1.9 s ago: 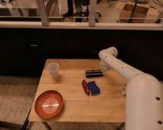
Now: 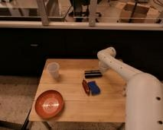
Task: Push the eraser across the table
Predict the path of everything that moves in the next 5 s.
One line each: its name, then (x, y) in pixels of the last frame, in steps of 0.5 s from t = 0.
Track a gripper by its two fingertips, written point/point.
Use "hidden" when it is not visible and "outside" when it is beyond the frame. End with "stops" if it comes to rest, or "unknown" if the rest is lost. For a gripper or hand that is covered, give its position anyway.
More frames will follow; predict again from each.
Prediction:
black striped eraser: (93, 74) (93, 74) (93, 74) (91, 75) (91, 75) (91, 75) (91, 75) (91, 75) (91, 75) (91, 75) (88, 74)
robot's right gripper: (102, 76)/(101, 75) (104, 78)/(99, 73) (102, 76)/(101, 75) (99, 77)/(98, 76) (92, 78)/(86, 73) (94, 75)/(90, 71) (99, 68)/(99, 68) (105, 71)/(104, 70) (107, 75)/(106, 74) (105, 78)/(104, 77) (99, 79)/(98, 78)

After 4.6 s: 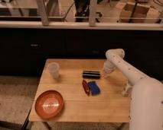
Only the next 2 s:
black striped eraser: (91, 75) (87, 74) (84, 74) (81, 74) (79, 73)
robot's right gripper: (104, 78)/(103, 78) (97, 80)/(96, 79) (92, 81)/(92, 81) (90, 81)/(89, 81) (80, 81)/(79, 80)

